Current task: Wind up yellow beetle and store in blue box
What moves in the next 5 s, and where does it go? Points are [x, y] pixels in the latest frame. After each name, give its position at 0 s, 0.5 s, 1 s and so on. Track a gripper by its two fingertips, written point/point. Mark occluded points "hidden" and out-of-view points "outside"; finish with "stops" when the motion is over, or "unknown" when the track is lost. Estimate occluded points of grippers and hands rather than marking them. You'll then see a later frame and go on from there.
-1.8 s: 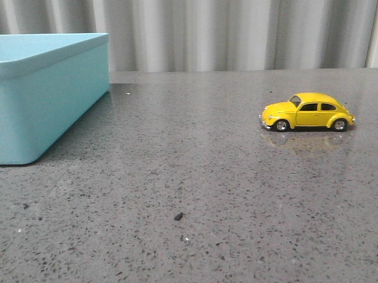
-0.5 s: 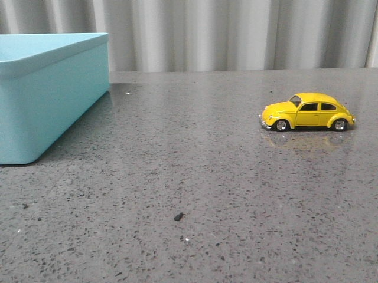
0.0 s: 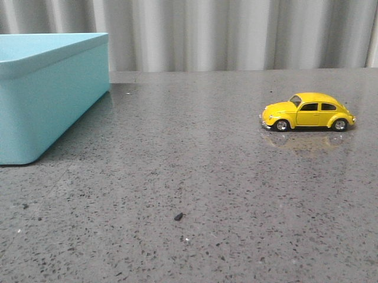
yellow toy Beetle car: [308, 113] [308, 113] [308, 113] [308, 113] [308, 113] [308, 113] [308, 113] [308, 113] [310, 113] [315, 113] [334, 112]
robot's right gripper: outside outside outside outside outside outside outside [294, 57]/[295, 57] [283, 84]/[284, 84] [282, 100]/[283, 100] [291, 100]/[292, 100]

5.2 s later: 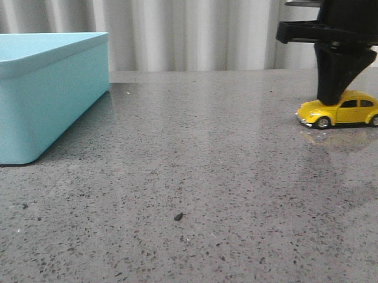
yellow toy Beetle car: [344, 111] [374, 107] [336, 109] [223, 116] [130, 122] [112, 123] stops
robot's left gripper: outside outside outside outside outside outside outside [120, 60]/[126, 85] [126, 90]/[130, 117] [116, 105]/[120, 130] [124, 111]/[128, 133]
robot's right gripper: [306, 100]/[307, 100] [342, 103]/[342, 103] [319, 75]/[319, 75] [314, 11]/[314, 11] outside outside outside outside outside outside outside

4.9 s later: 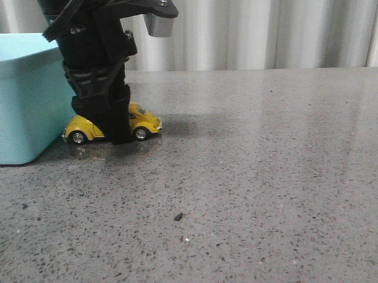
yellow toy Beetle car: [112, 123] [112, 121] [135, 56] hidden hidden hidden hidden hidden hidden hidden hidden
robot's left gripper: [124, 108]/[127, 133] [125, 115]/[128, 130] [148, 59]/[152, 71] outside outside [15, 76]/[24, 78] [22, 99]/[32, 102] [20, 99]/[34, 102] [9, 69]/[23, 72] outside outside

